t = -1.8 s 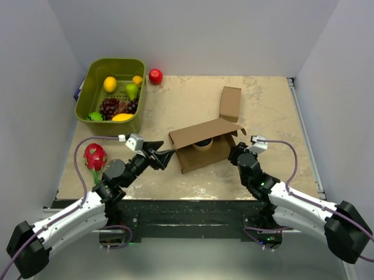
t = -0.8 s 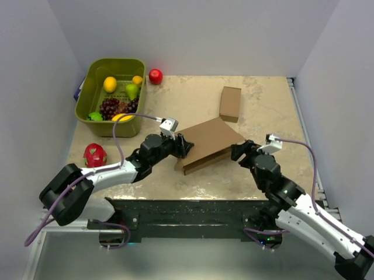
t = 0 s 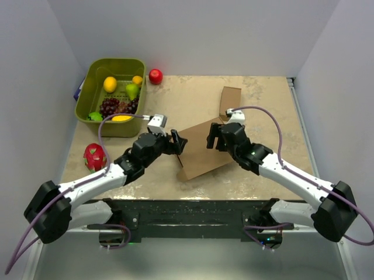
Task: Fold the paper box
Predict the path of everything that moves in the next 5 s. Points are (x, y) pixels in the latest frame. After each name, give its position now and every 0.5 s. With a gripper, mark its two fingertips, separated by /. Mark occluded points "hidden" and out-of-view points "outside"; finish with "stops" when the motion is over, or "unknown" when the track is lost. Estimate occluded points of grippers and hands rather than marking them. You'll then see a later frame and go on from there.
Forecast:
large brown cardboard box: (205, 148) (203, 148) (202, 148) (201, 148) (198, 148) (193, 146) (194, 145) stops
robot's left gripper: (172, 136)/(186, 139) (169, 154)/(180, 154) (165, 149)/(177, 150) (160, 140)/(175, 141) (156, 143)/(171, 144) (153, 148)/(168, 148) (158, 149)/(172, 147) (163, 149)/(175, 146) (165, 151)/(176, 148) (162, 152)/(174, 148) (170, 152)/(179, 148)
robot's right gripper: (208, 138)/(226, 138) (208, 150)/(225, 150) (206, 143)/(224, 144) (221, 130)/(236, 133) (217, 139)/(223, 140) (218, 139)/(221, 140) (220, 139)/(222, 140) (221, 139)/(223, 140) stops

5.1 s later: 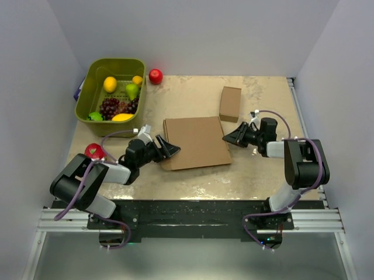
large brown cardboard box: (197, 144) (202, 141) (201, 142) (196, 147) (191, 152) (190, 158) (191, 160) (191, 158) (191, 154) (189, 149) (190, 149)
robot's left gripper: (172, 151)/(180, 148) (177, 147)/(184, 144) (176, 152)/(183, 150) (170, 155)/(177, 153) (165, 162)/(172, 158) (165, 169)/(170, 163) (165, 171)/(170, 164) (165, 169)/(170, 163) (166, 164)/(170, 158) stops
robot's right gripper: (224, 139)/(225, 140) (215, 141)/(229, 142) (212, 145)/(232, 138) (206, 145)/(227, 138) (179, 180)/(193, 161) (174, 186)/(184, 168) (175, 186)/(184, 169) (178, 176)/(183, 167) (178, 174)/(185, 163) (176, 172)/(187, 158) (179, 167)/(187, 156)

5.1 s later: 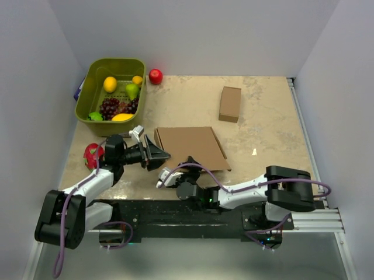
large brown cardboard box: (191, 150) (192, 146) (189, 141) (189, 133) (192, 122) (192, 118) (194, 116) (196, 115) stops
robot's left gripper: (167, 163)/(170, 155) (154, 148)/(162, 147) (138, 134)/(152, 138) (140, 132)/(154, 134) (142, 131)/(156, 136) (143, 109)/(157, 112) (151, 105)/(163, 108) (163, 102)/(170, 104) (167, 102)/(172, 104) stops
robot's right gripper: (180, 167)/(188, 156) (184, 162)/(191, 149) (185, 154)/(191, 140) (179, 146)/(185, 131) (176, 128)/(184, 115) (175, 125)/(182, 112) (175, 120)/(183, 106) (174, 117)/(184, 101) (184, 106)/(199, 93) (219, 107)/(241, 101) (233, 109)/(242, 107)

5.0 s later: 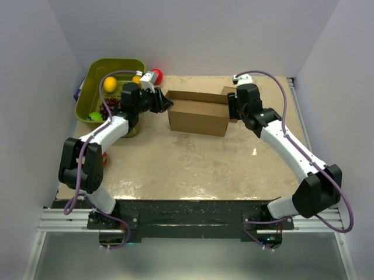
robot's left gripper: (168, 102)/(173, 103) (170, 103)/(173, 103) (170, 103)/(172, 103) (170, 103)/(173, 103) (171, 103)/(173, 103) (172, 103)/(174, 104) (172, 103)/(174, 104) (172, 103)/(175, 104) (172, 103)/(175, 104) (167, 104)/(178, 107) (162, 98)/(168, 100)
robot's right gripper: (233, 110)/(243, 108) (232, 106)/(234, 106) (231, 104)/(233, 104) (232, 106)/(236, 105) (235, 104)/(235, 104) stops

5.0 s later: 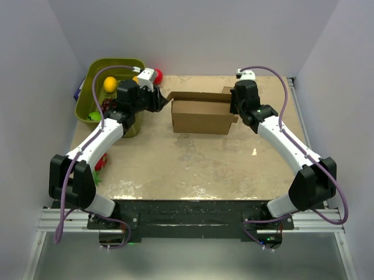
robot's left gripper: (162, 99)/(167, 100) (163, 101)/(168, 103) (169, 102)/(169, 102) (171, 102)/(171, 102) (172, 100)/(172, 100) (171, 100)/(171, 100) (173, 102)/(173, 102) (174, 103)/(174, 103) (171, 106)/(171, 106) (171, 108)/(171, 108) (172, 109)/(176, 109)

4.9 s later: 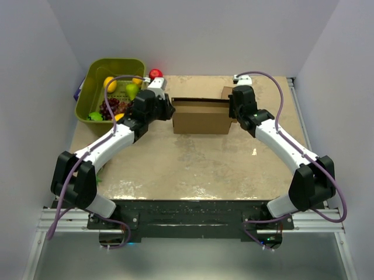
robot's left gripper: (172, 109)/(175, 109) (166, 104)/(174, 104) (165, 90)/(173, 89) (167, 97)/(173, 97) (165, 108)/(172, 107) (161, 94)/(170, 93) (166, 99)/(174, 98) (168, 103)/(176, 102) (169, 107)/(176, 106) stops
robot's right gripper: (235, 108)/(235, 108) (235, 108)/(235, 108) (235, 108)/(235, 108) (235, 108)/(235, 108) (235, 108)/(235, 108) (235, 108)/(235, 108) (235, 108)/(235, 108) (235, 108)/(235, 108) (233, 108)/(238, 108) (227, 111)/(239, 110) (233, 98)/(243, 98)

